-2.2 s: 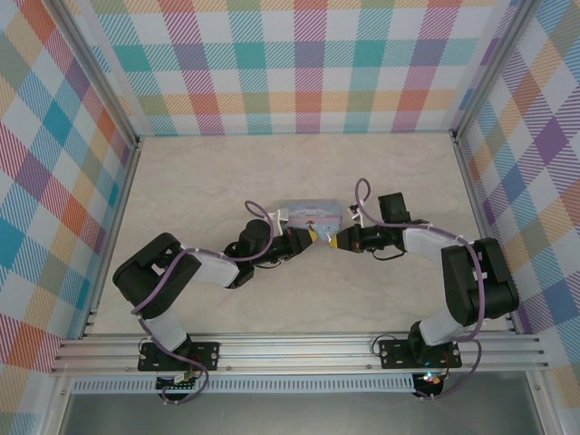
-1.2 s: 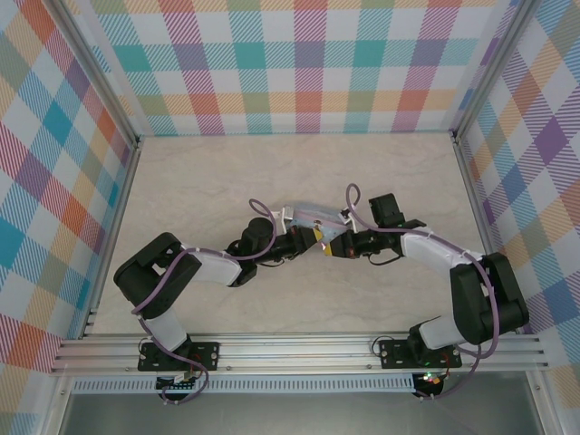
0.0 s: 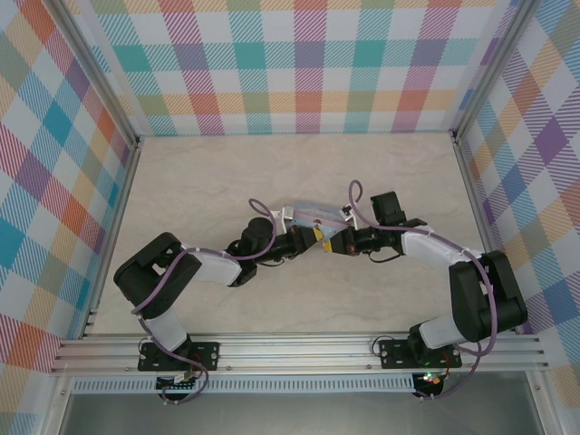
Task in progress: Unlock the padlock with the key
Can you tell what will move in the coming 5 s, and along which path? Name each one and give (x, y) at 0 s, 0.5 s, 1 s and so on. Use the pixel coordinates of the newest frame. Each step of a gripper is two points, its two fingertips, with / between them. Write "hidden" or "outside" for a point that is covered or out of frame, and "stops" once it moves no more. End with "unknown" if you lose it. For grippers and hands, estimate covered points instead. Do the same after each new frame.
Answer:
light blue and pink box: (320, 223) (318, 217) (317, 215) (316, 212) (316, 211) (316, 214) (314, 217) stops
small padlock: (318, 230) (316, 226) (315, 223) (314, 219) (314, 219) (314, 221) stops
small key: (324, 244) (322, 239) (321, 236) (321, 232) (322, 231) (324, 232) (323, 233) (321, 233) stops
robot's left gripper: (320, 237)/(321, 236) (319, 232)/(320, 232) (319, 225)/(319, 224) (318, 225)/(319, 224) (317, 224)/(318, 224) (317, 227)/(318, 227) (315, 229)/(316, 228) stops
robot's right gripper: (326, 248)/(326, 248) (324, 242)/(324, 242) (324, 233)/(324, 233) (325, 233)/(325, 233) (325, 232)/(325, 232) (328, 233)/(328, 233) (328, 234)/(328, 234) (325, 237)/(325, 237) stops

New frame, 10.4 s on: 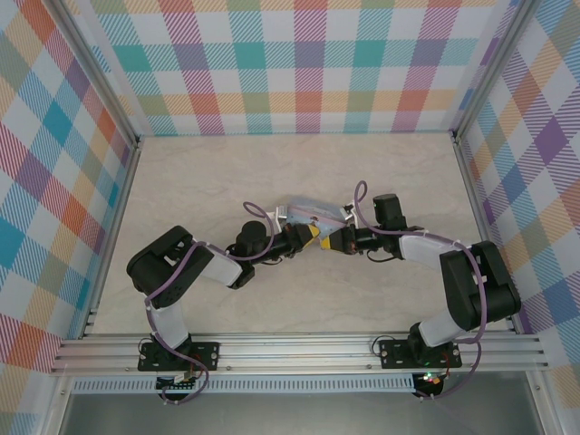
light blue and pink box: (316, 219) (315, 219) (313, 217) (312, 214) (311, 213) (309, 209) stops
small padlock: (314, 226) (312, 225) (311, 223) (310, 222) (309, 220) (307, 215) stops
small key: (321, 241) (319, 240) (318, 237) (317, 234) (316, 231) (316, 225) stops
robot's left gripper: (317, 233)/(318, 232) (316, 232)/(317, 231) (315, 231)/(316, 230) (314, 228)/(314, 228) (313, 227)/(314, 226) (312, 223)/(312, 222) stops
robot's right gripper: (323, 245)/(323, 245) (322, 243)/(322, 243) (320, 241)/(320, 241) (319, 237)/(319, 237) (320, 233)/(321, 233) (319, 229)/(319, 229) stops

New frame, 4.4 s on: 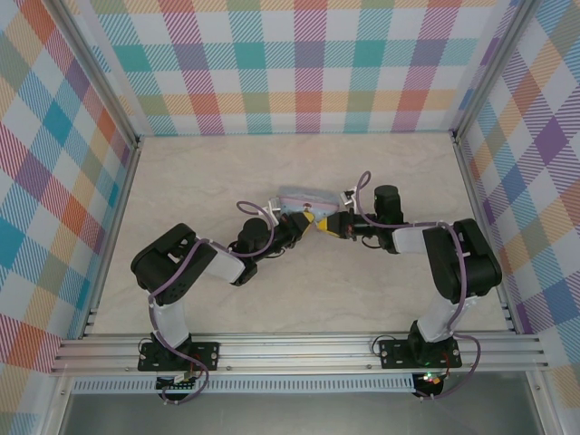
robot's right gripper: (318, 225)/(318, 226) (319, 225)/(319, 225) (323, 226)/(323, 226) (324, 226)/(324, 226) (327, 229)/(327, 229) (329, 229)/(329, 229) (327, 235)/(327, 235) (326, 232)/(326, 233) (326, 231)/(326, 231) (320, 230)/(320, 230) (315, 223)/(315, 223)

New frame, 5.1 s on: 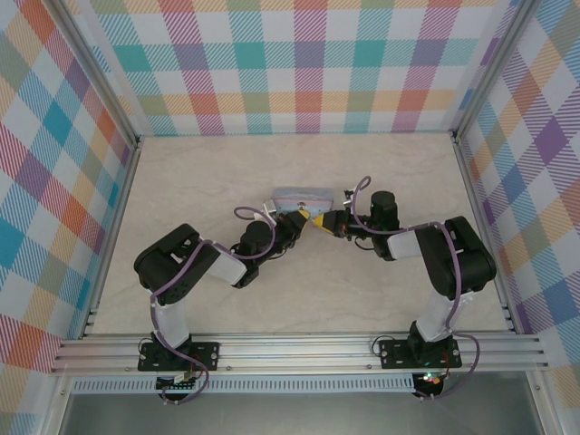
light blue and pink box: (303, 207) (308, 207) (314, 209) (315, 212) (313, 214) (311, 216) stops
small padlock: (303, 211) (307, 212) (312, 216) (314, 219) (311, 219) stops
small key: (311, 219) (314, 223) (319, 226) (323, 228) (323, 228) (323, 228) (321, 230) (319, 230) stops
robot's left gripper: (309, 217)/(309, 216) (313, 219)/(313, 218) (318, 223)/(318, 222) (318, 226)/(319, 225) (316, 227)/(316, 226) (313, 225)/(314, 225) stops
robot's right gripper: (314, 221)/(314, 221) (314, 225)/(314, 225) (322, 228)/(322, 228) (328, 225)/(328, 226) (333, 222)/(334, 222) (327, 229)/(327, 229) (324, 231)/(324, 231) stops

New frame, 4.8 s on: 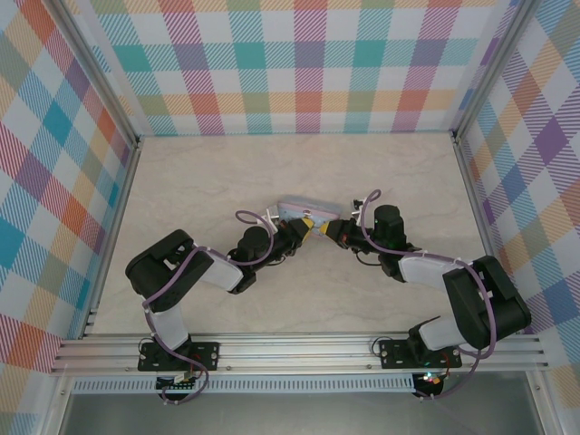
light blue and pink box: (309, 217) (307, 215) (306, 214) (306, 213) (304, 211) (301, 208) (303, 208) (301, 206) (302, 207) (306, 213) (306, 218)
small key: (317, 228) (316, 227) (315, 226) (315, 226) (313, 225) (311, 222) (313, 220) (310, 219) (311, 220) (313, 227) (313, 231)
robot's right gripper: (321, 229)/(321, 229) (319, 226)/(319, 227) (319, 225)/(319, 225) (319, 225)/(319, 226) (317, 226)/(317, 226) (313, 223)/(313, 223) (316, 220)/(317, 220) (313, 221)/(313, 221) (313, 220)/(313, 220) (318, 234)/(322, 238) (329, 241)/(343, 232)

